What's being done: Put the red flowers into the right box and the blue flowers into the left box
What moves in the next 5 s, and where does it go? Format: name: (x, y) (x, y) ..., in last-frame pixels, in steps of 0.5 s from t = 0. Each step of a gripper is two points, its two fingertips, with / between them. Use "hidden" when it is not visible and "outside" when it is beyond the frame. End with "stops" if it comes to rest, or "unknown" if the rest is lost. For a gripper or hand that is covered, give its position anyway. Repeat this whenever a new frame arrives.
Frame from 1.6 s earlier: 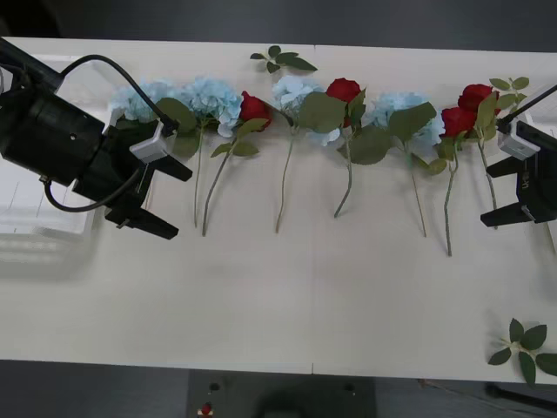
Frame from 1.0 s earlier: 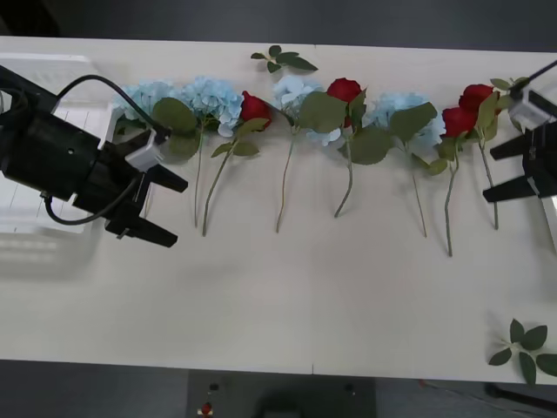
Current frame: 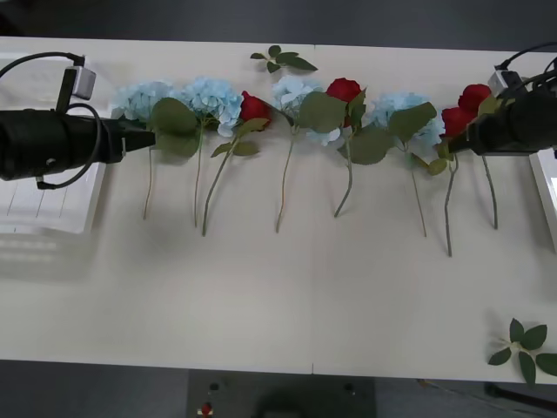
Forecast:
blue hydrangea: (157, 129) (157, 129) (157, 129) (157, 129) (157, 129) (156, 129) (155, 129) (156, 130) (150, 115) (104, 62) (42, 29)
red rose: (480, 134) (480, 134) (482, 134) (486, 135) (489, 136) (495, 128) (513, 94) hidden hidden hidden hidden
left gripper: (154, 137)/(155, 141) (151, 128)/(152, 132) (149, 126)/(151, 132) (148, 135)/(156, 143) (147, 143)/(160, 155) (148, 147)/(162, 157) (150, 149)/(157, 153) (152, 149)/(157, 151) (143, 129)/(147, 131) (84, 73)/(88, 77) (11, 67)/(14, 71)
right gripper: (454, 142)/(448, 147) (468, 151)/(456, 156) (479, 158)/(465, 162) (485, 160)/(474, 163) (490, 162)/(483, 165) (499, 152)/(494, 155) (525, 111)/(520, 113) outside outside outside outside

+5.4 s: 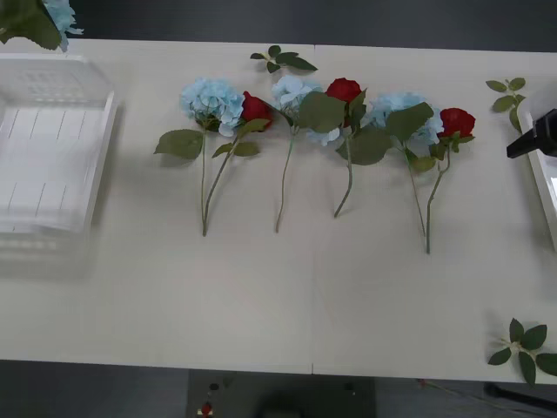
blue hydrangea: (31, 21) (2, 47) (10, 71) (19, 78) (30, 117) (35, 132) stops
red rose: (445, 158) (445, 158) (445, 158) (450, 160) (487, 122) hidden hidden hidden hidden hidden hidden
left gripper: outside outside outside (10, 118)/(13, 121) (9, 127)/(12, 130) (8, 131)/(19, 140) (46, 123)/(60, 133) (112, 110)/(121, 115) (167, 107)/(175, 109) (205, 119)/(217, 123) (225, 128)/(240, 134)
right gripper: (515, 146)/(507, 153) (451, 167)/(437, 175) (442, 174)/(419, 180) (446, 178)/(440, 180) (491, 142)/(486, 144) outside outside outside outside outside outside

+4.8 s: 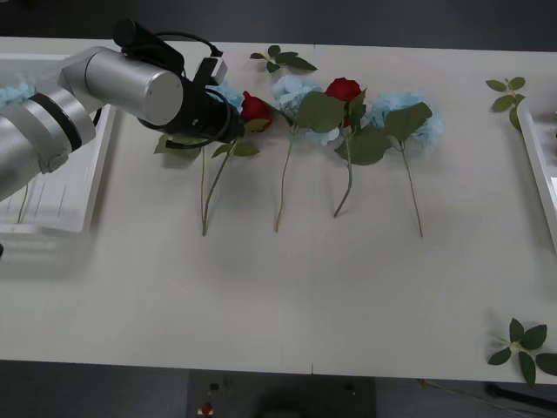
blue hydrangea: (204, 131) (204, 131) (204, 131) (204, 131) (204, 131) (204, 131) (208, 134) (189, 111) (163, 82) hidden hidden
blue hydrangea: (398, 141) (398, 141) (398, 141) (398, 141) (398, 141) (396, 138) (440, 73) (445, 50) (437, 40) (392, 36) (339, 33)
left gripper: (228, 126)/(243, 132) (220, 130)/(236, 137) (211, 134)/(229, 143) (205, 138)/(223, 147) (203, 142)/(221, 151) (206, 146)/(215, 150) (207, 147)/(213, 150) (185, 123)/(190, 126) (157, 94)/(161, 96) outside outside
right gripper: outside outside outside (412, 178)/(389, 183) (412, 176)/(395, 180) (408, 173)/(401, 175) (457, 113)/(452, 115) (453, 89)/(448, 91) (432, 78)/(429, 81) (378, 69)/(375, 72) (316, 61)/(314, 64)

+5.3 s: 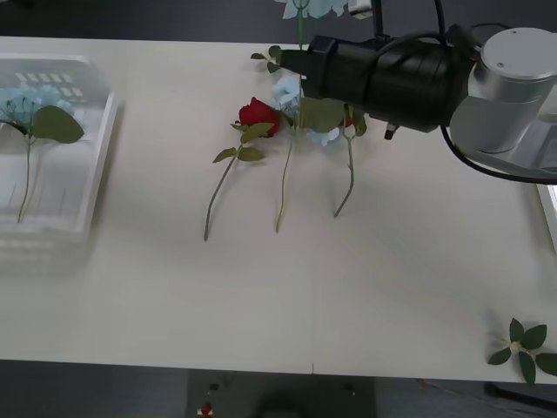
blue hydrangea: hidden hidden (16, 122) (16, 125) (16, 130) (16, 136) stops
blue hydrangea: (306, 31) (289, 39) (272, 46) (268, 50) (273, 52) (278, 54) (284, 52) (276, 50) (266, 54) stops
left gripper: outside outside outside outside outside (26, 130)/(36, 132) (91, 118)/(101, 115) (184, 140)/(189, 130) (237, 147)/(238, 138) (177, 140)/(195, 132) (219, 144)/(229, 145)
right gripper: (279, 57)/(277, 59) (258, 66)/(256, 69) (237, 75)/(235, 78) (233, 82)/(231, 86) (241, 89)/(238, 93) (248, 96)/(245, 99) (254, 92)/(252, 96) (244, 88)/(241, 91) (236, 96)/(233, 99) stops

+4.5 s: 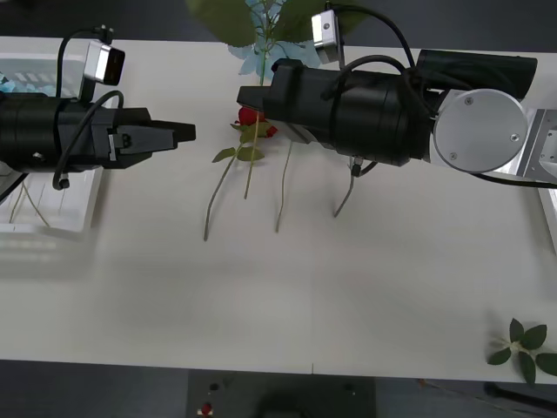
blue hydrangea: (269, 52) (269, 52) (269, 52) (273, 51) (275, 50) (269, 49) (259, 47) (165, 32) (71, 16) (10, 24) (7, 57)
left gripper: (177, 140)/(195, 132) (219, 144)/(229, 145) (261, 147)/(263, 158) (269, 151)/(270, 158) (269, 152)/(270, 156) (266, 151)/(267, 155) (260, 150)/(261, 152) outside outside outside outside
right gripper: (239, 94)/(237, 98) (239, 94)/(237, 98) (239, 94)/(237, 98) (240, 96)/(238, 95) (247, 97)/(234, 90) (256, 94)/(234, 84) (264, 89)/(240, 78) (295, 95)/(275, 88) (327, 102)/(310, 97) (342, 111)/(325, 109) (341, 125)/(321, 125)

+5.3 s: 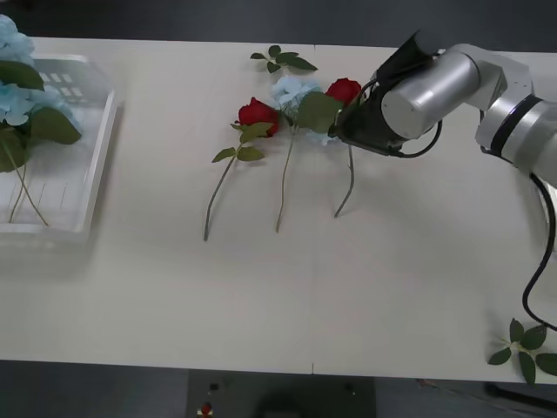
blue hydrangea: (12, 70) (16, 94) (18, 98) (19, 101) stops
red rose: (347, 127) (347, 127) (350, 127) (365, 120) (429, 85) (493, 50) hidden hidden hidden hidden hidden
left gripper: outside (3, 173)/(6, 177) (13, 176)/(16, 179) (21, 178)/(24, 181) outside outside outside (155, 101)/(164, 132) (219, 140)/(225, 153) (251, 157)/(256, 160) (234, 142)/(242, 144)
right gripper: (349, 132)/(329, 133) (346, 149)/(320, 150) (351, 152)/(336, 153) (369, 148)/(363, 149) (440, 112)/(434, 114) (510, 77)/(504, 78) outside outside outside outside outside

